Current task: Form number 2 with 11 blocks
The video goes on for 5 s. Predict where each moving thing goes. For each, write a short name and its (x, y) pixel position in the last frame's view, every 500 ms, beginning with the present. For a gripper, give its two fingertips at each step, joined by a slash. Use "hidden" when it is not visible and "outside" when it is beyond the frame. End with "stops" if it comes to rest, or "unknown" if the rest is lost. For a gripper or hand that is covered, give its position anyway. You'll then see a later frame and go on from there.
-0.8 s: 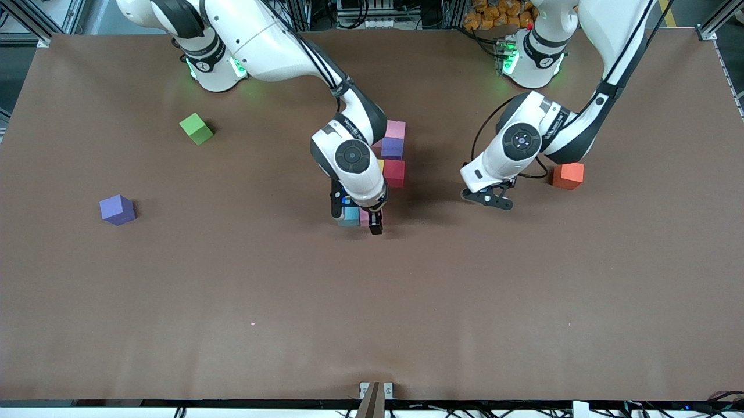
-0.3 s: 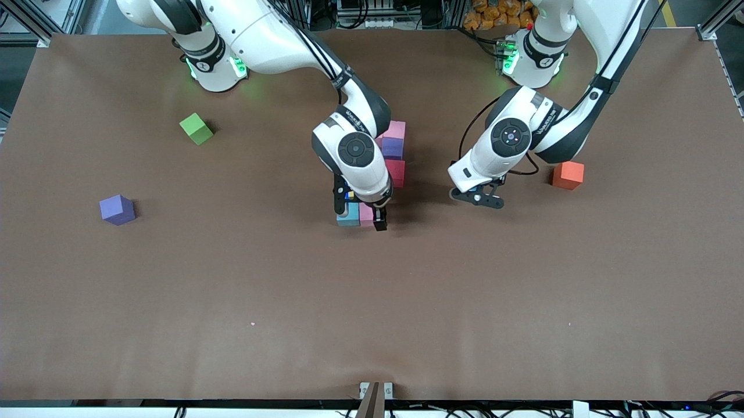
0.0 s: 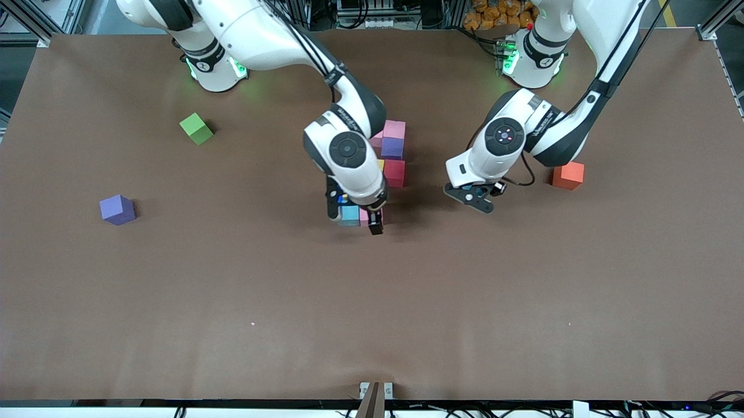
teal block: hidden (456, 200) (430, 205) (415, 207) (411, 207) (406, 207) (403, 208) (400, 209) stops
robot's left gripper: (465, 183)/(481, 191) (451, 193)/(463, 207) (431, 195)/(438, 211) (422, 198)/(427, 214) (413, 197)/(416, 214) (407, 195)/(410, 211) (406, 199)/(409, 216) (402, 201)/(404, 218) (402, 205)/(403, 221) (398, 204)/(399, 220) (398, 199)/(399, 225)
robot's right gripper: (376, 198)/(379, 228) (316, 221)/(325, 253) (218, 257)/(233, 286) (169, 249)/(195, 268) (161, 218)/(194, 221) (127, 212)/(167, 206) (92, 193)/(136, 186) (50, 174)/(99, 165) (43, 165)/(93, 157) (49, 162)/(98, 156) (49, 161)/(98, 156)

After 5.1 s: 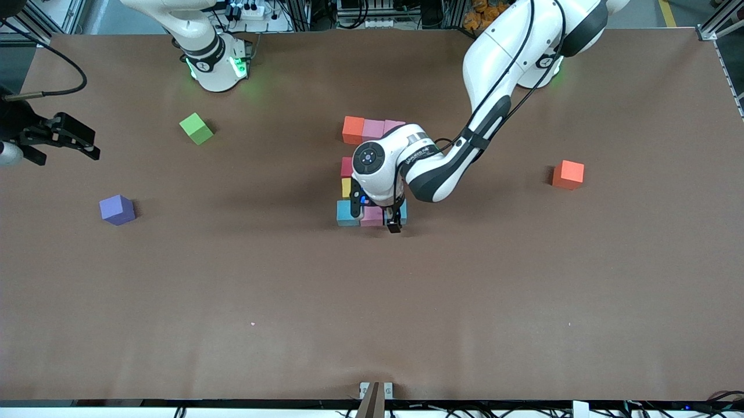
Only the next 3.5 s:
robot's left gripper: (397, 198)/(398, 226) (393, 186)/(395, 216) (431, 190)/(445, 224) (515, 201)/(553, 228) (591, 194)/(644, 205) (620, 162)/(674, 168) (627, 140)/(679, 145) (631, 144)/(683, 147)
robot's right gripper: (49, 161)/(98, 156) (47, 161)/(96, 156) (44, 164)/(93, 159) (41, 158)/(91, 153) (31, 156)/(83, 152) (4, 145)/(58, 142) (0, 140)/(53, 139) (35, 145)/(87, 140)

